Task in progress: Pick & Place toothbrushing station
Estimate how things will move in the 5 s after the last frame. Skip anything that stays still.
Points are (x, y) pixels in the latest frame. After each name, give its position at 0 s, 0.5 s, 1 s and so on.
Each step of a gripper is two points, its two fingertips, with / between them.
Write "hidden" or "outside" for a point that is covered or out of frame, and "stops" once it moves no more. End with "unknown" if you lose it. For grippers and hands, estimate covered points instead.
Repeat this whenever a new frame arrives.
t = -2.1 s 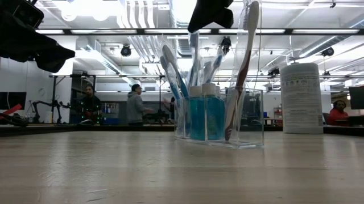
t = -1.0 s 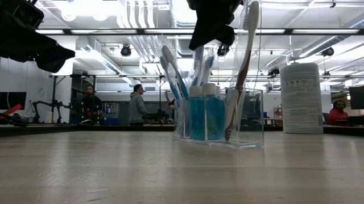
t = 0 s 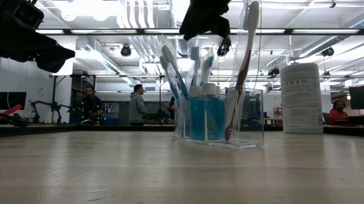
robot's right gripper: (183, 33)/(186, 38) (184, 11)/(187, 17) outside outside outside/(305, 4) outside/(338, 6) outside outside outside outside outside

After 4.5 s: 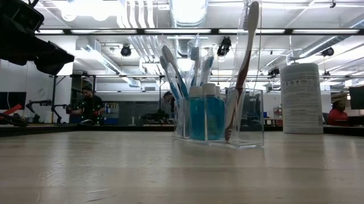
wrapped red toothbrush: hidden hidden hidden hidden hidden hidden hidden hidden hidden (344, 10) (292, 24)

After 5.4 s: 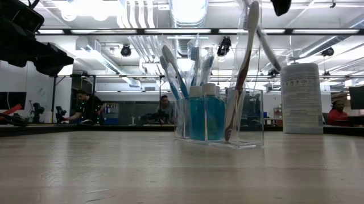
wrapped red toothbrush: (258, 27) (236, 32) (225, 51) (220, 65) (210, 88) stops
robot's right gripper: outside outside (200, 4)/(201, 7) (193, 25)/(195, 28) (193, 20)/(197, 25) outside outside outside outside outside outside

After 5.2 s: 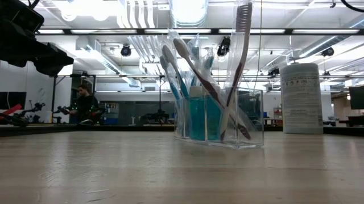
robot's right gripper: outside outside outside (283, 11)/(279, 16) (280, 34)/(276, 38) (281, 25)/(277, 30) (289, 27)/(285, 31) (287, 49)/(284, 53) stops

